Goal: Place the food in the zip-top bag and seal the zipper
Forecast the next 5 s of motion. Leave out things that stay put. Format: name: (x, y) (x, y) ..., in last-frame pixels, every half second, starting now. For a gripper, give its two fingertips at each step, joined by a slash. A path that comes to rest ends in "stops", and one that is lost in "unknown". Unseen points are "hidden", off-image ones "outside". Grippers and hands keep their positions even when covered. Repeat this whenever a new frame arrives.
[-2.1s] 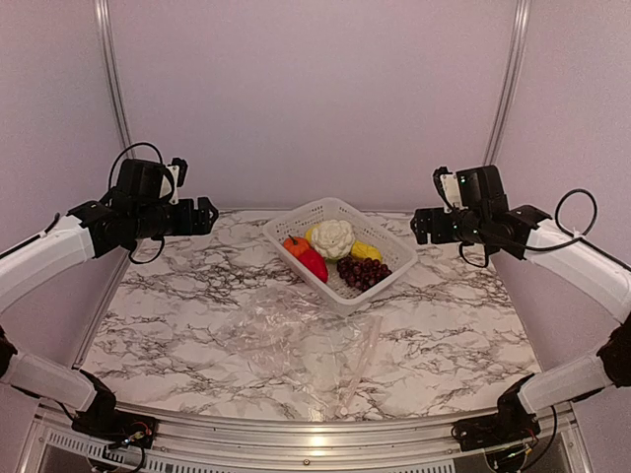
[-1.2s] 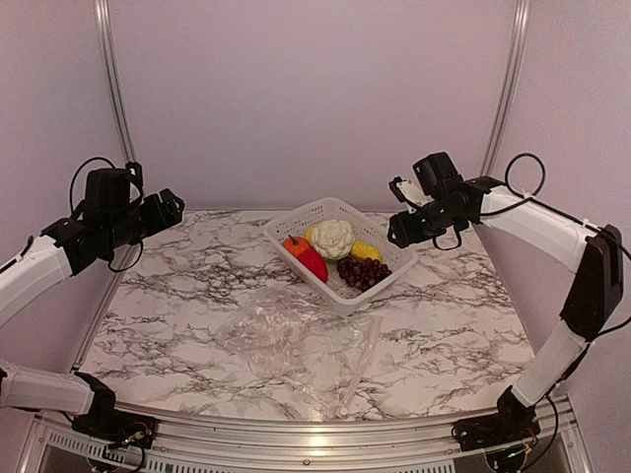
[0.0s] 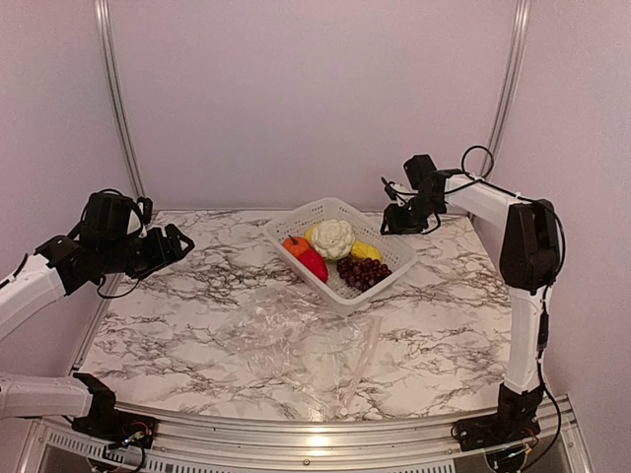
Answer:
white plastic basket: (340, 254) (339, 252) (366, 260) (406, 273) (433, 271) (433, 271) (433, 272) (430, 278) stops
red bell pepper: (312, 265) (311, 264) (332, 261) (373, 271) (403, 267) (403, 267) (403, 268) (396, 276) stops
small orange pumpkin: (297, 247) (297, 245) (330, 241) (372, 250) (403, 246) (403, 246) (403, 247) (394, 255) stops
white cauliflower: (332, 239) (331, 238) (365, 244) (407, 256) (437, 256) (437, 256) (436, 257) (430, 263) stops
yellow corn cob: (364, 252) (363, 252) (388, 265) (428, 280) (454, 281) (454, 281) (453, 281) (449, 286) stops
smooth yellow fruit: (319, 236) (320, 234) hidden hidden (443, 248) (443, 248) hidden hidden hidden hidden hidden
bunch of dark red grapes: (363, 273) (360, 272) (377, 281) (414, 296) (439, 295) (439, 295) (439, 295) (438, 304) stops
robot's left gripper: (166, 258)/(192, 244) (174, 272)/(202, 259) (198, 283)/(226, 271) (234, 269)/(262, 259) (237, 271)/(265, 264) (240, 283)/(270, 284) (242, 286)/(272, 287) (242, 292)/(272, 295) (209, 324)/(241, 323) (219, 354)/(245, 349) (240, 346)/(246, 344)
robot's right gripper: (383, 233)/(397, 233) (388, 243)/(394, 243) (411, 262)/(415, 262) (468, 279)/(474, 280) (460, 242)/(480, 244) (372, 270)/(393, 269) (375, 303)/(396, 302) (370, 307)/(394, 304) (363, 294)/(385, 289) (360, 295)/(381, 289) (360, 299)/(380, 293)

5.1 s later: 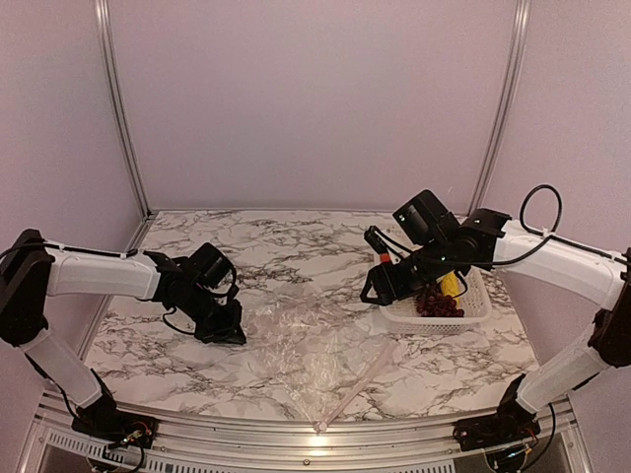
clear zip-top bag: (311, 351) (271, 312) (264, 309) (259, 307) (259, 307) (259, 307) (260, 307) (267, 288) (276, 261) (282, 250) (286, 236)
robot's left gripper: (243, 341)/(244, 341) (207, 298)/(207, 298) (190, 278)/(216, 276) (268, 300)/(290, 315) (289, 319)/(303, 332) (297, 323)/(308, 335) (295, 328)/(297, 330) (292, 290)/(292, 290) (304, 250)/(304, 250) (289, 236)/(299, 238) (290, 235)/(313, 241)
robot's right gripper: (361, 298)/(381, 293) (362, 296)/(382, 290) (355, 295)/(374, 289) (369, 276)/(389, 274) (376, 280)/(396, 280) (381, 283)/(402, 283) (381, 284)/(401, 284) (381, 277)/(401, 277) (325, 245)/(348, 246) (324, 242)/(324, 242) (314, 213)/(314, 213)

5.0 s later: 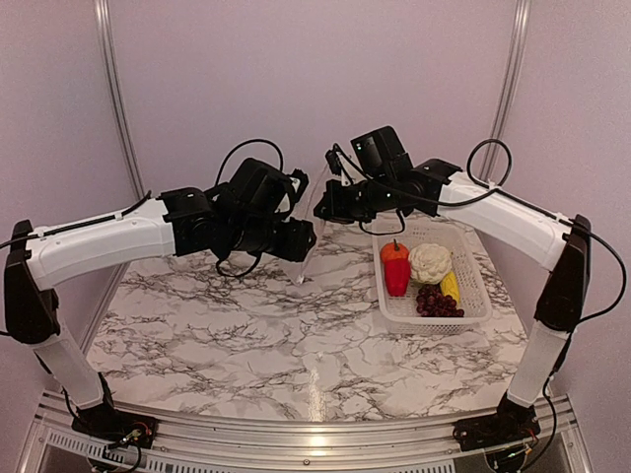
clear zip-top bag: (286, 235) (288, 231) (288, 227) (276, 225) (249, 224) (230, 244) (258, 268) (260, 274) (260, 277) (267, 267) (273, 250)
red bell pepper: (396, 276) (396, 276) (396, 276) (396, 276) (396, 276) (396, 276) (396, 276) (397, 275) (394, 270) (368, 234) (342, 215)
robot's left gripper: (290, 234)/(313, 240) (288, 221)/(307, 224) (271, 210)/(273, 210) (266, 213)/(266, 213) (221, 201)/(221, 201) (242, 234)/(242, 234) (276, 255)/(276, 255) (277, 257)/(277, 257) (275, 261)/(275, 261) (284, 254)/(284, 254) (294, 227)/(294, 227)
robot's right gripper: (314, 213)/(314, 213) (311, 215)/(311, 215) (348, 224)/(348, 224) (314, 217)/(327, 221) (348, 191)/(364, 199) (380, 239)/(405, 246) (383, 263)/(410, 267) (384, 273)/(410, 276) (387, 270)/(408, 272) (361, 231)/(382, 231) (335, 214)/(351, 215)

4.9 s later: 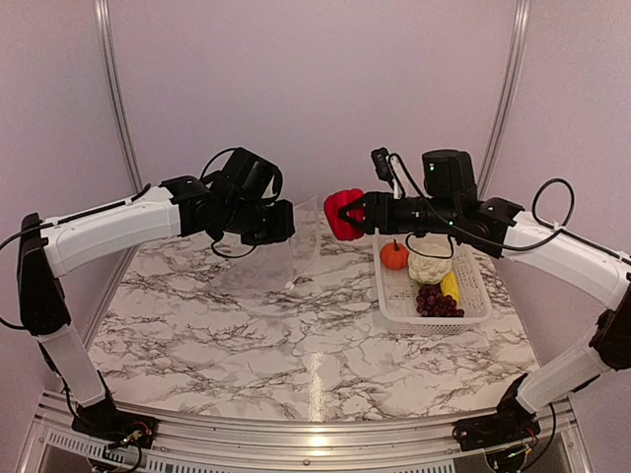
red bell pepper: (344, 215) (324, 219) (317, 228) (298, 246) (260, 273) (229, 276) stops
robot's left gripper: (292, 231)/(292, 231) (298, 223)/(298, 223) (298, 224)/(298, 224) (294, 225)/(294, 225) (259, 215)/(259, 215) (255, 214)/(255, 214) (265, 220)/(265, 220) (265, 223)/(265, 223) stops
robot's right gripper: (340, 212)/(356, 214) (320, 215)/(335, 219) (313, 230)/(331, 235) (305, 223)/(329, 227) (346, 201)/(369, 207) (385, 216)/(408, 221) (384, 224)/(412, 226) (386, 240)/(414, 239) (383, 242)/(411, 242) (382, 252)/(409, 252) (388, 252)/(411, 251)

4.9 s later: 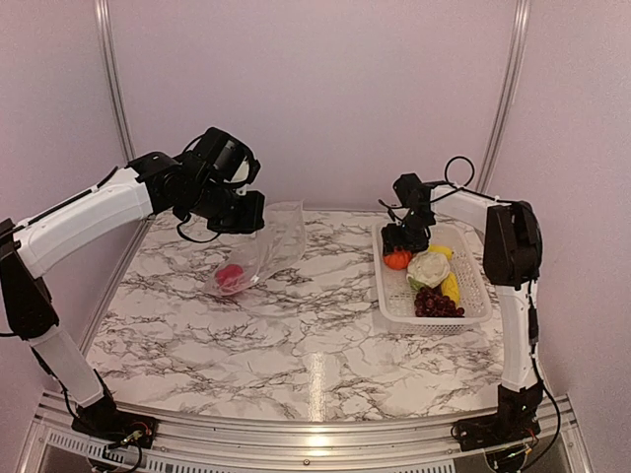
clear zip-top bag: (261, 250) (264, 253) (269, 258) (271, 261) (275, 254) (276, 251) (277, 251) (273, 251) (216, 215) (235, 260) (236, 261)
red bell pepper: (229, 277) (232, 278) (236, 280) (237, 281) (242, 279) (245, 279) (245, 280) (242, 281) (211, 258) (196, 278) (196, 278)
small orange pumpkin: (397, 257) (406, 239) (388, 222) (343, 212) (320, 213) (309, 220) (292, 248) (257, 270) (213, 242) (217, 276) (220, 277)
robot's left gripper: (261, 225)/(261, 225) (267, 229)/(267, 229) (288, 237)/(288, 237) (293, 238)/(293, 238) (290, 227)/(290, 227) (286, 216)/(286, 216) (284, 214)/(284, 214) (280, 216)/(280, 216) (204, 178)/(204, 178) (250, 236)/(250, 236) (253, 238)/(253, 238)
robot's right gripper: (387, 254)/(409, 253) (397, 229)/(420, 231) (387, 209)/(408, 215) (333, 204)/(349, 214) (306, 208)/(320, 218) (301, 210)/(318, 220) (287, 221)/(311, 229) (287, 208)/(311, 215) (321, 160)/(344, 165) (339, 180)/(365, 185) (396, 212)/(421, 217)

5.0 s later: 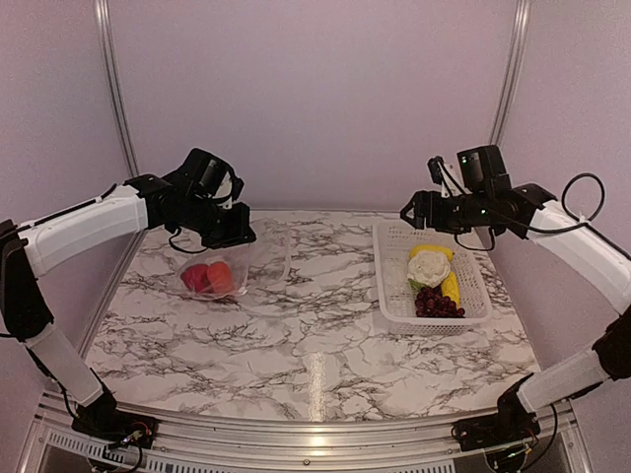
clear zip-top bag: (237, 261) (236, 261) (235, 261) (235, 261) (235, 261) (235, 259) (235, 258) (236, 256) (236, 257) (241, 259) (251, 255)
red bell pepper: (196, 278) (196, 278) (196, 278) (196, 278) (196, 278) (196, 278) (197, 277) (198, 277) (199, 277) (201, 278) (212, 280)
small orange pumpkin: (220, 277) (219, 277) (219, 277) (219, 277) (219, 277) (218, 275) (218, 274) (219, 273) (219, 273) (224, 275) (234, 273)
white cauliflower: (429, 269) (429, 269) (428, 269) (415, 270) (403, 272) stops
yellow corn cob: (450, 288) (450, 288) (450, 288) (446, 288) (444, 289) (444, 289) (444, 289) (445, 288) (445, 280) (444, 235) (375, 198)
robot's left gripper: (253, 238)/(253, 238) (252, 238)/(252, 238) (251, 239)/(251, 239) (252, 239)/(252, 239) (252, 238)/(252, 238) (253, 234)/(253, 234) (254, 232)/(254, 232) (254, 231)/(254, 231) (255, 231)/(255, 231) (262, 231)/(262, 231) (269, 225)/(269, 225)
robot's right gripper: (403, 213)/(428, 218) (456, 243)/(481, 244) (449, 258)/(472, 255) (422, 258)/(445, 256) (426, 251)/(449, 250) (437, 265)/(455, 264) (436, 279)/(452, 278) (436, 287)/(452, 286) (438, 279)/(450, 278) (436, 230)/(448, 232) (369, 190)/(378, 192)

